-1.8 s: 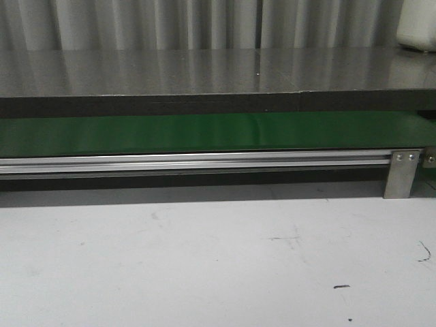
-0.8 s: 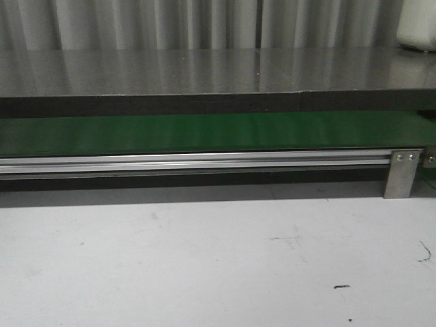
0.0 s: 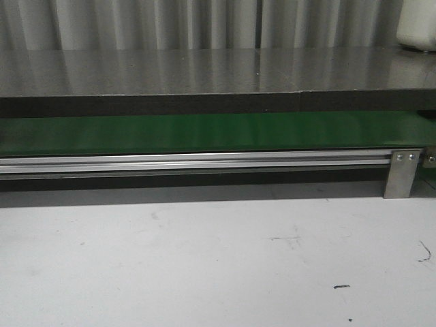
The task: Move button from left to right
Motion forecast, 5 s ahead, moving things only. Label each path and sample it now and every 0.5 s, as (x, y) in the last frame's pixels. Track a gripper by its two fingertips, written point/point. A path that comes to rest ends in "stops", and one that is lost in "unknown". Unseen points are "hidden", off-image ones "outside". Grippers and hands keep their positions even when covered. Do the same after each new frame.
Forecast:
black button switch with orange cap: hidden (1, 121) (19, 124) (40, 125) (70, 125) (102, 124) (135, 123) (168, 122) (197, 122) (227, 121) (258, 121)

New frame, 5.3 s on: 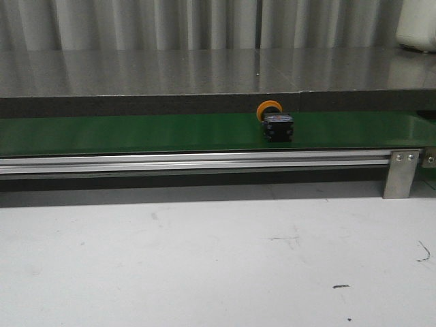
black button switch with orange cap: (275, 121) (306, 120) (336, 119) (360, 119) (370, 119) hidden hidden hidden hidden hidden hidden
black robot gripper: outside outside (385, 77)/(430, 79) (348, 107)/(398, 108) (354, 126)/(386, 125) outside outside outside outside outside outside

